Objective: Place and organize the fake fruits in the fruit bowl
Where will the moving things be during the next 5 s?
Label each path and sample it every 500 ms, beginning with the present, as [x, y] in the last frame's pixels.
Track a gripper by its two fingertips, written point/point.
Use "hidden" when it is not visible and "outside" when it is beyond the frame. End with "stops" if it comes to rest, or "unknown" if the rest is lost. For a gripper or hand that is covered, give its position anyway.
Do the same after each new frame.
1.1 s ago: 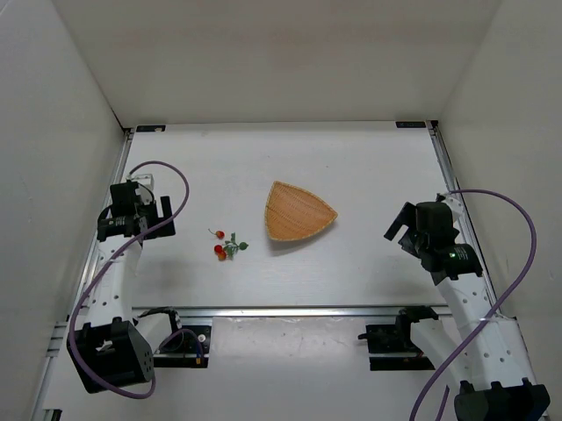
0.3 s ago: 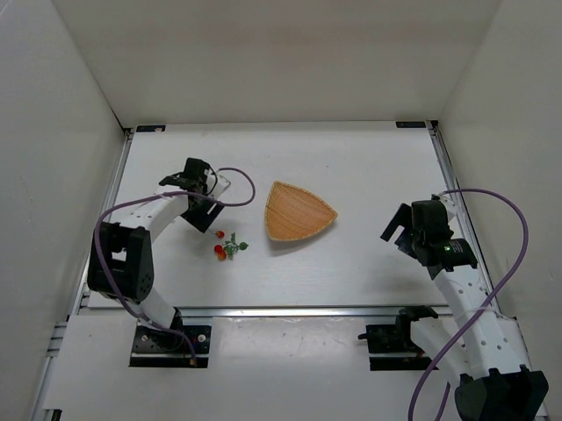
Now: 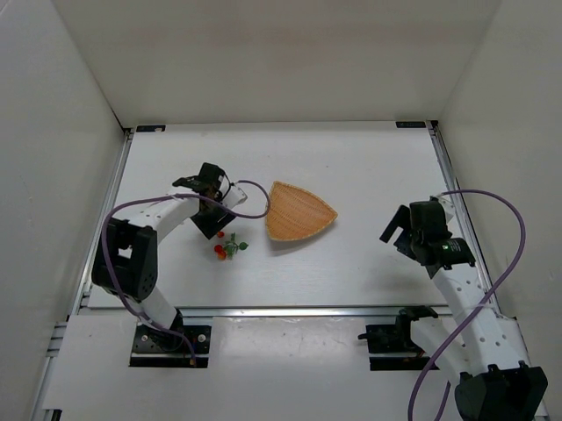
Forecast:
single red cherry with stem: [219, 234] [219, 234] [221, 228] hidden [293, 213] [292, 210] hidden hidden hidden hidden hidden
cherry sprig with green leaves: [229, 248] [229, 248] [229, 248] [229, 248] [229, 248] [229, 248] [229, 248] [229, 248] [231, 244] [228, 234] [240, 217]
robot's left gripper: [199, 222]/[212, 236] [210, 232]/[215, 238] [213, 230]/[213, 230] [247, 190]/[247, 190] [282, 203]/[291, 216] [191, 158]/[218, 170] [140, 212]/[170, 215] [142, 218]/[171, 219] stops
robot's right gripper: [387, 235]/[415, 252] [387, 236]/[415, 252] [387, 236]/[416, 252] [386, 236]/[415, 253] [381, 240]/[409, 256] [303, 239]/[332, 239] [210, 229]/[237, 231] [223, 242]/[246, 250] [233, 248]/[236, 249] [227, 244]/[227, 244] [242, 210]/[242, 210]

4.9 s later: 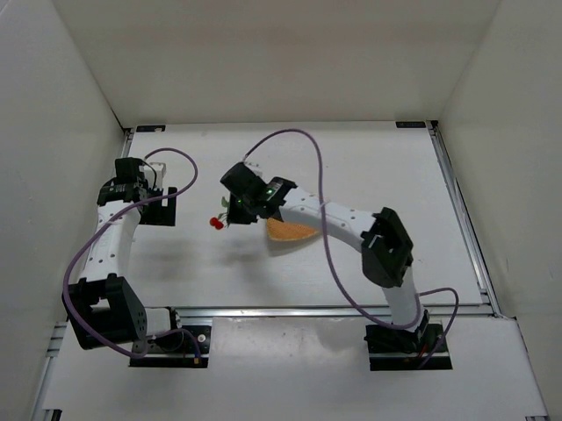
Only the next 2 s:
cherry sprig with green leaves: [224, 216] [296, 220] [301, 218] stops
robot's right gripper: [230, 220]/[230, 220] [304, 223]/[304, 223] [310, 201]/[339, 211] [386, 233]/[410, 253] [388, 239]/[412, 260]

